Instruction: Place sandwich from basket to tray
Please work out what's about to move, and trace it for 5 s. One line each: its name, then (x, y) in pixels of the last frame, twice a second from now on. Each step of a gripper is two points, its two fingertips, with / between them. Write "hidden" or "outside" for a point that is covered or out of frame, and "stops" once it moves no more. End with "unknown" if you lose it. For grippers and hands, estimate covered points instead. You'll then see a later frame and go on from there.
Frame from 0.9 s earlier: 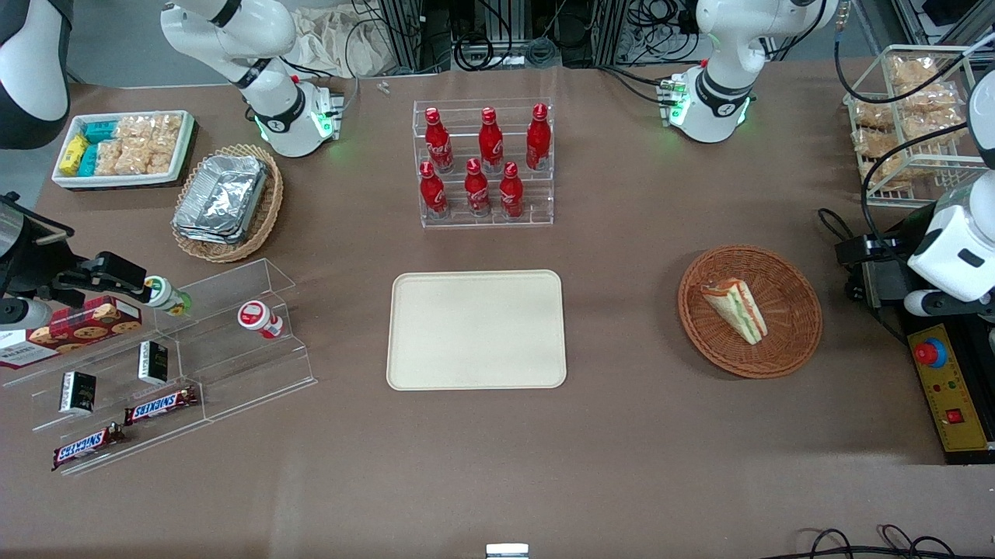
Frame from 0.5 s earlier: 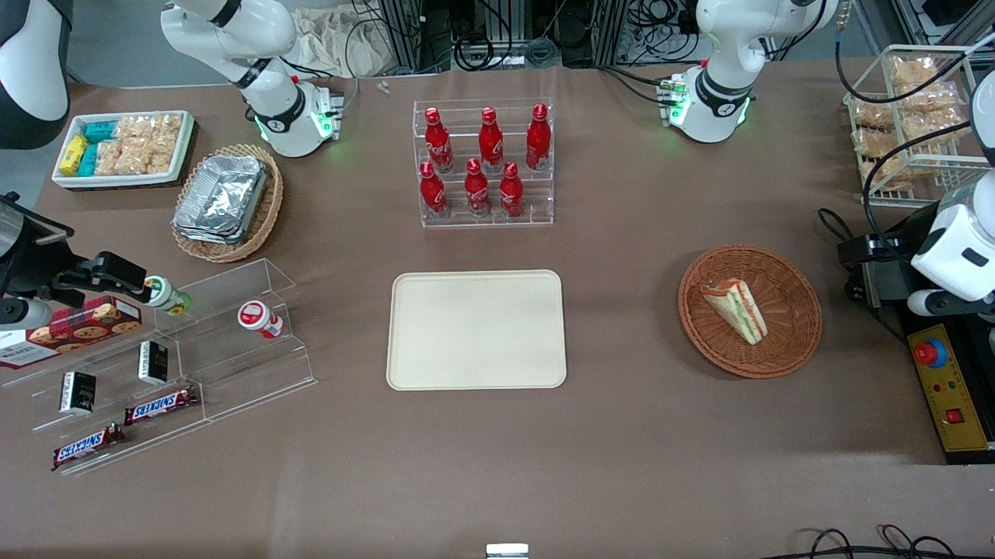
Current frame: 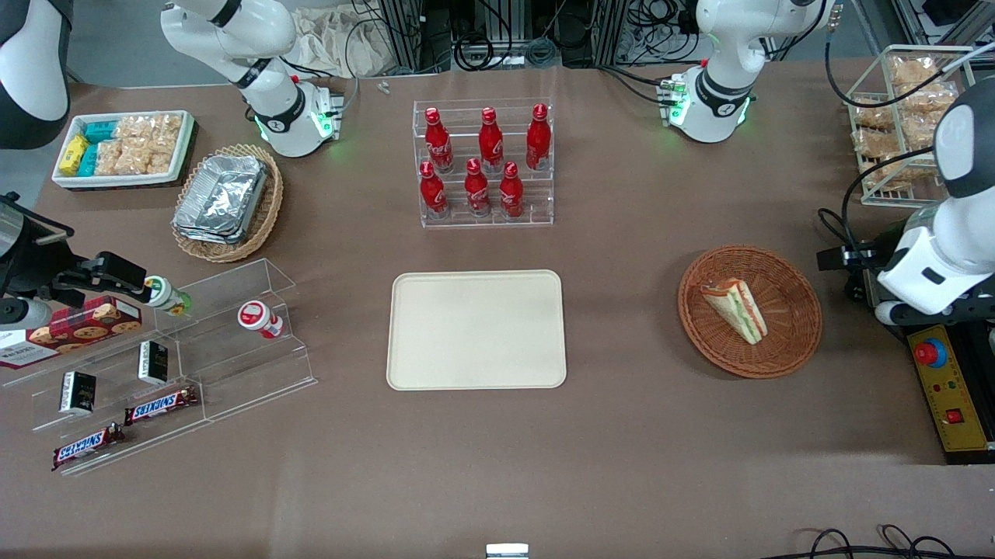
wrapped triangular sandwich: (737, 309) (737, 309) (737, 309) (737, 309) (737, 309) (736, 310) (754, 301) (779, 286) (746, 280) (636, 287) (583, 307)
gripper: (822, 268)/(883, 261) (783, 269)/(834, 255) (751, 287)/(791, 266) (727, 305)/(760, 280) (719, 309)/(748, 285) (725, 301)/(739, 289) (743, 290)/(749, 284) (783, 271)/(789, 266) (741, 259)/(748, 255) (624, 259)/(632, 257) (557, 298)/(564, 297)

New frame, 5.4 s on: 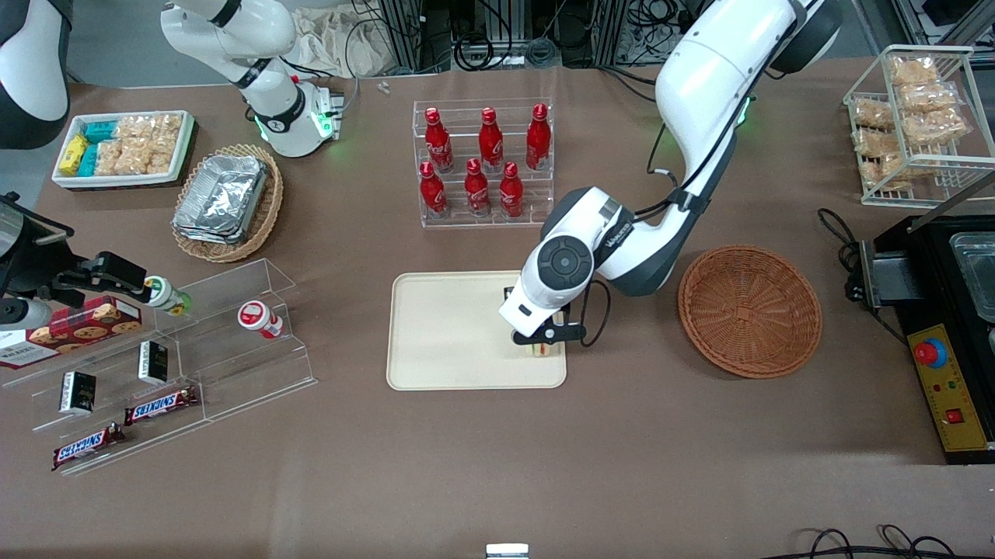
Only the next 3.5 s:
gripper: (530, 301)/(537, 301) (529, 307)/(541, 306) (537, 300)/(580, 294) (626, 284)/(680, 278) (751, 265)/(813, 267) (815, 247)/(879, 246) (829, 252)/(892, 247) (831, 253)/(895, 248)

